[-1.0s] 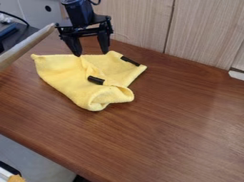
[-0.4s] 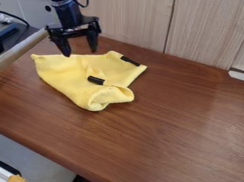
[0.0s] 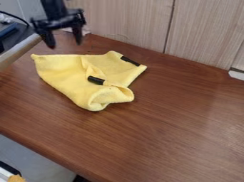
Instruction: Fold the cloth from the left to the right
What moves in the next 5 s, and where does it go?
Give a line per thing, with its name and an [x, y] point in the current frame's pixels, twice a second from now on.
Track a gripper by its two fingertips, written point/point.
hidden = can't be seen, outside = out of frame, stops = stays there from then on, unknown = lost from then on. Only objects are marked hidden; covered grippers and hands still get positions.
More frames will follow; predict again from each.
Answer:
yellow cloth: [90, 76] [90, 76] [90, 76] [90, 76] [90, 76] [91, 76] [96, 77] [104, 84] [103, 89] [102, 89] [100, 88]
black robot gripper: [53, 48]/[79, 44] [34, 50]/[61, 44] [26, 65]/[51, 57] [34, 64]/[45, 58] [36, 63]/[43, 58] [45, 57]/[52, 52] [67, 53]/[78, 50] [89, 75]/[102, 75] [101, 112]/[112, 113] [104, 116]/[120, 118] [102, 115]/[124, 119]

